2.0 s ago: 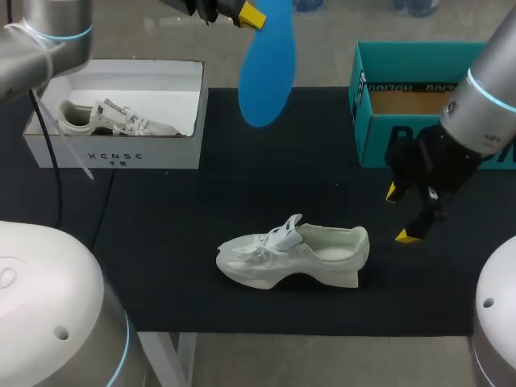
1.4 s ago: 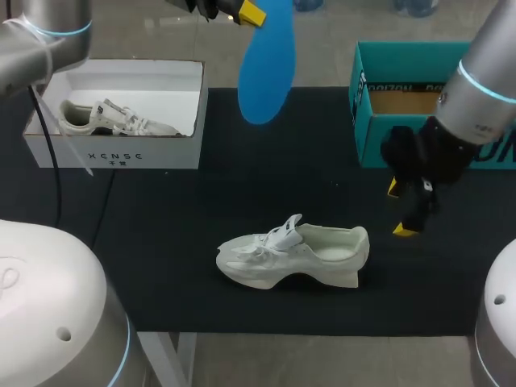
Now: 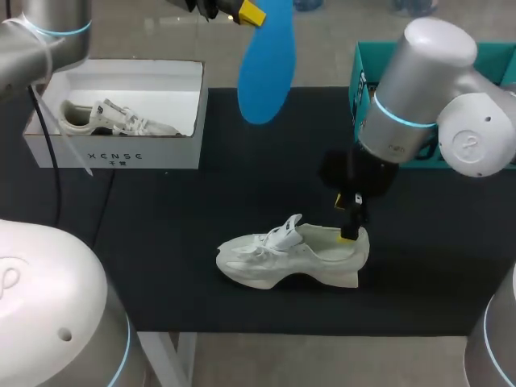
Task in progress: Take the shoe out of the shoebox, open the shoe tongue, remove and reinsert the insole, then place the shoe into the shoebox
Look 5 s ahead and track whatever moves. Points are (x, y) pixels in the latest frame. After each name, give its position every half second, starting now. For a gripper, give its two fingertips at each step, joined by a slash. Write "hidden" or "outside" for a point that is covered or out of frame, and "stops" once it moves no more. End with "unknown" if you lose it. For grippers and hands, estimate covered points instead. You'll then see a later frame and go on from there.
white sneaker: (295, 256) (295, 256) (296, 256) (306, 250) (331, 233) (340, 221) (346, 212) (357, 208) (365, 205) (366, 202) (358, 196)
right gripper: (344, 242)/(336, 207) (335, 248)/(331, 221) (329, 251)/(329, 234) (340, 239)/(341, 232) (363, 218)/(364, 211) (374, 204)/(375, 198) (382, 200)/(384, 194) (394, 206)/(398, 201) (402, 212)/(407, 208) (401, 215)/(407, 211) (386, 212)/(393, 209)

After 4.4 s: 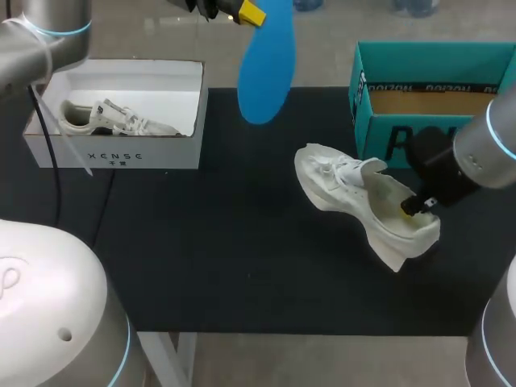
white sneaker: (368, 203) (360, 195) (351, 200) (345, 214) (341, 228) (338, 234) (336, 238) stops
right gripper: (404, 215)/(410, 211) (389, 212)/(396, 210) (374, 210)/(381, 208) (362, 225)/(370, 225) (356, 242)/(364, 243) (353, 246)/(362, 247) (347, 243)/(366, 246) (337, 235)/(380, 240) (345, 218)/(385, 229) (355, 196)/(387, 218) (364, 177)/(378, 211)

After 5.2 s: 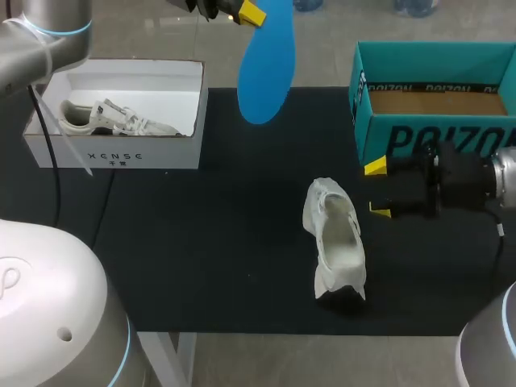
blue and black insole: (268, 51) (268, 51) (268, 51) (268, 51) (268, 51) (259, 50) (244, 57) (228, 98) (228, 122) (227, 123) (222, 150)
left gripper: (264, 20)/(260, 23) (264, 20)/(260, 23) (264, 20)/(260, 23) (264, 20)/(260, 23) (264, 20)/(260, 23) (252, 21)/(248, 24) (233, 35)/(231, 35) (214, 91)/(214, 87) (213, 119)/(213, 115) (212, 120)/(212, 116) (208, 153)/(207, 148)
right gripper: (364, 171)/(370, 209) (350, 155)/(355, 194) (335, 139)/(339, 179) (330, 134)/(336, 175) stops

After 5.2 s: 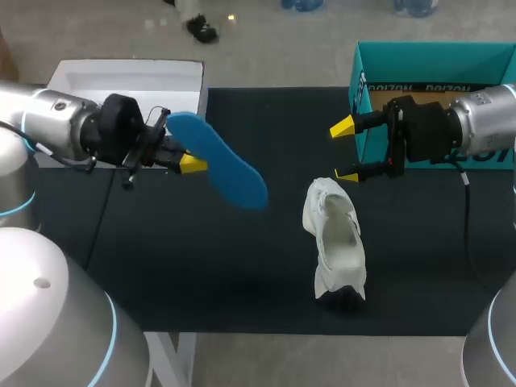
blue and black insole: (219, 161) (231, 181) (250, 190) (283, 191) (314, 184) (332, 177) (329, 167) (329, 173) (329, 177) stops
left gripper: (206, 166)/(206, 161) (222, 185)/(221, 180) (241, 190)/(243, 185) (275, 191)/(277, 187) (305, 186)/(307, 182) (322, 183)/(325, 179) (319, 183)/(322, 179) (319, 199)/(325, 181) (281, 189)/(302, 137) (269, 180)/(306, 135) (272, 158)/(312, 117)
right gripper: (331, 134)/(335, 175) (331, 134)/(335, 175) (331, 134)/(335, 175) (331, 134)/(335, 175) (331, 134)/(335, 175) (331, 137)/(335, 172) (333, 149)/(334, 160) stops

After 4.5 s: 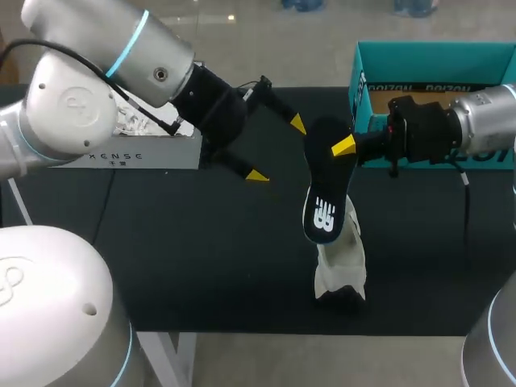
blue and black insole: (329, 178) (329, 179) (329, 179) (329, 179) (329, 179) (329, 179) (324, 189) stops
left gripper: (269, 180)/(306, 135) (272, 158)/(312, 117) (273, 137)/(318, 102) (269, 115)/(322, 98) (266, 94)/(327, 94) (279, 98)/(339, 98) (277, 98)/(338, 98) (285, 98)/(346, 94) (260, 122)/(314, 108) (245, 145)/(288, 120) (246, 168)/(274, 127)
right gripper: (333, 152)/(334, 157) (333, 152)/(334, 157) (333, 152)/(334, 157) (333, 152)/(334, 157) (333, 152)/(334, 157) (333, 152)/(334, 157) (328, 163)/(330, 168) stops

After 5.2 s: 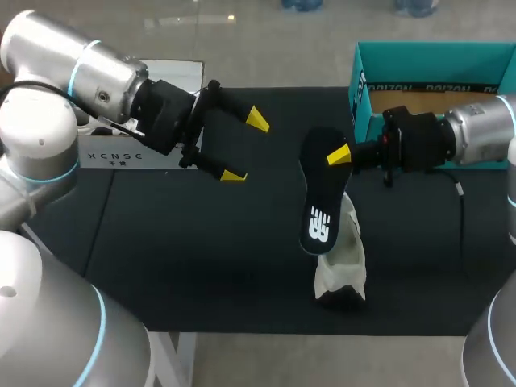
blue and black insole: (324, 189) (324, 189) (324, 189) (324, 189) (324, 189) (323, 188) (322, 187) (318, 187) (315, 189) (312, 191) (310, 192)
left gripper: (246, 177)/(268, 130) (257, 189)/(269, 140) (283, 205)/(288, 155) (306, 204)/(308, 155) (313, 195)/(315, 161) (314, 188)/(315, 169) (314, 183)/(316, 173) (312, 182)/(314, 176) (309, 183)/(310, 178) (306, 184)/(307, 178) (304, 185)/(306, 179)
right gripper: (328, 161)/(330, 166) (328, 161)/(330, 166) (328, 161)/(330, 166) (328, 161)/(330, 166) (328, 161)/(330, 166) (331, 159)/(334, 169) (337, 154)/(340, 174) (364, 147)/(376, 175) (387, 143)/(415, 169) (387, 157)/(426, 166) (392, 174)/(429, 168)

